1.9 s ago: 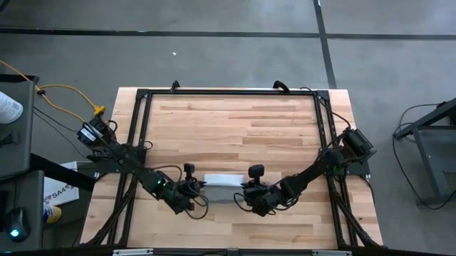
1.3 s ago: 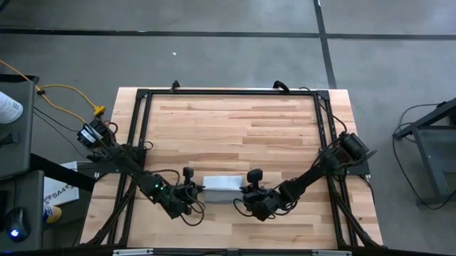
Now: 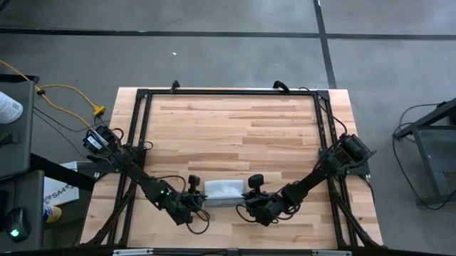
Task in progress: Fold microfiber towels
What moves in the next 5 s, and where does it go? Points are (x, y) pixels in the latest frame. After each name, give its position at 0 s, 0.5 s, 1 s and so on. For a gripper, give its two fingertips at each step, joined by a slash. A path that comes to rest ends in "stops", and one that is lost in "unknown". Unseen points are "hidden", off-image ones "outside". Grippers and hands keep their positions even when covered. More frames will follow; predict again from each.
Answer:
robot's left gripper: (207, 198)/(207, 198) (206, 199)/(206, 200) (205, 200)/(205, 201) (205, 200)/(204, 204) (207, 197)/(204, 208) (210, 199)/(206, 210) (211, 201)/(208, 212) (210, 194)/(209, 199) (207, 195)/(207, 197) (209, 195)/(208, 197) (210, 191)/(209, 192)
robot's right gripper: (243, 196)/(243, 195) (243, 200)/(243, 200) (244, 204)/(243, 202) (245, 208)/(243, 203) (246, 206)/(243, 197) (249, 209)/(246, 200) (245, 214)/(242, 205) (238, 203)/(238, 200) (237, 200)/(237, 199) (237, 198)/(237, 198) (236, 189)/(236, 189)

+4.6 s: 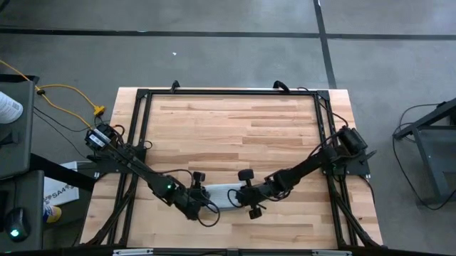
robot's left gripper: (210, 194)/(210, 196) (206, 192)/(206, 193) (186, 193)/(185, 194) (176, 207)/(175, 208) (164, 205)/(163, 206) stops
robot's right gripper: (236, 198)/(236, 198) (238, 187)/(238, 187) (247, 190)/(247, 190) (248, 188)/(248, 188) (265, 178)/(265, 178) (295, 175)/(295, 175) (316, 164)/(316, 164) (319, 163)/(319, 163) (306, 173)/(306, 173) (296, 177)/(296, 177) (297, 179)/(297, 179)

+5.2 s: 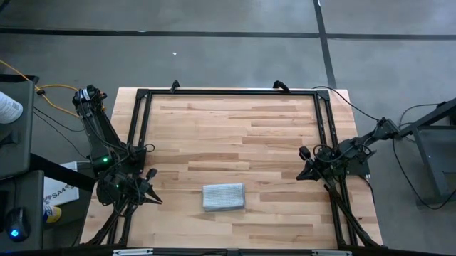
robot's left gripper: (163, 203)/(162, 204) (163, 203)/(162, 204) (153, 208)/(152, 209) (147, 202)/(146, 203) (141, 207)/(140, 207) (133, 212)/(132, 212) stops

